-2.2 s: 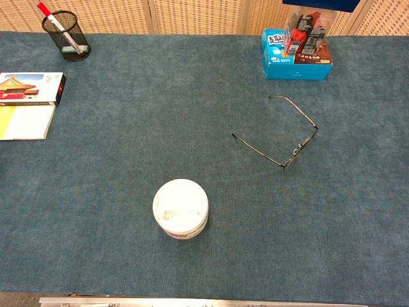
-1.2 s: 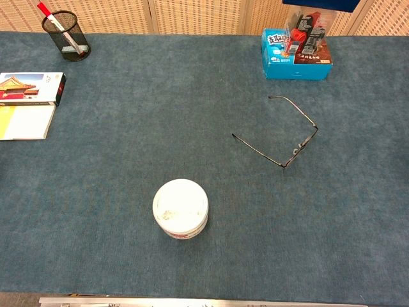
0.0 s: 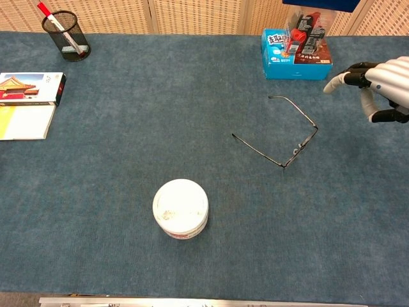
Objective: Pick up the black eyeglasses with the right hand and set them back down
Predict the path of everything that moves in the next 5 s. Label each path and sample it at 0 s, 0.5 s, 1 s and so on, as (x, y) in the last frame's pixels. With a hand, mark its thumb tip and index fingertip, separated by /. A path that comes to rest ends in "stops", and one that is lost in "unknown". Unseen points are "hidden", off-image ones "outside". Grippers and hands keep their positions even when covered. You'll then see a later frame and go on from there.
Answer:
black eyeglasses: (284, 136) (284, 136) (284, 136) (284, 136) (285, 136) (289, 138) (311, 148) stops
white robot hand: (366, 91)/(326, 91) (336, 116)/(301, 95) (318, 134)/(288, 122) (313, 140)/(290, 139) (313, 148)/(290, 147) (315, 150)/(294, 152) (318, 151)/(301, 156) (321, 153)/(304, 158) (320, 154)/(304, 159) (319, 151)/(304, 156) (323, 137)/(306, 142)

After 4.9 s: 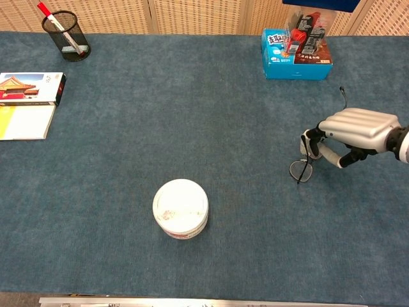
black eyeglasses: (313, 148) (313, 148) (313, 148) (313, 148) (313, 148) (314, 149) (315, 149) (316, 149) (318, 150) (320, 151) (324, 153)
white robot hand: (320, 146)/(304, 152) (339, 100)/(313, 100) (302, 104)/(273, 99) (297, 138)/(265, 125) (300, 145)/(271, 133) (305, 143)/(278, 132) (310, 141)/(285, 130) (311, 142)/(288, 130) (312, 143)/(290, 132) (312, 145)/(290, 136) (311, 148)/(290, 140)

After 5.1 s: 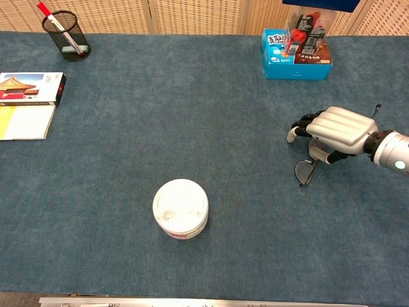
black eyeglasses: (325, 153) (311, 148) (313, 149) (313, 149) (313, 149) (313, 149) (313, 150) (311, 153) (310, 158) stops
white robot hand: (311, 149)/(290, 141) (311, 136)/(289, 126) (308, 113)/(285, 99) (317, 84)/(291, 61) (341, 63)/(318, 26) (345, 70)/(325, 33) (336, 85)/(317, 43) (327, 104)/(304, 61) (317, 125)/(290, 84) (310, 146)/(280, 108) (307, 155)/(277, 120)

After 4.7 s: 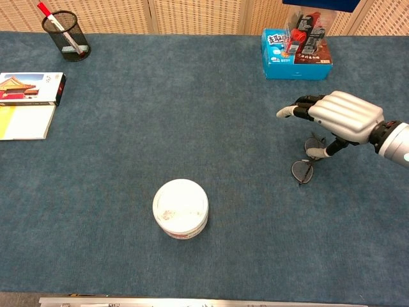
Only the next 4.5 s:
white robot hand: (309, 152)/(279, 115) (306, 158)/(276, 123) (305, 161)/(276, 127) (311, 150)/(281, 113) (314, 160)/(283, 123) (314, 166)/(284, 130) (322, 154)/(294, 115) (359, 104)/(337, 49) outside outside

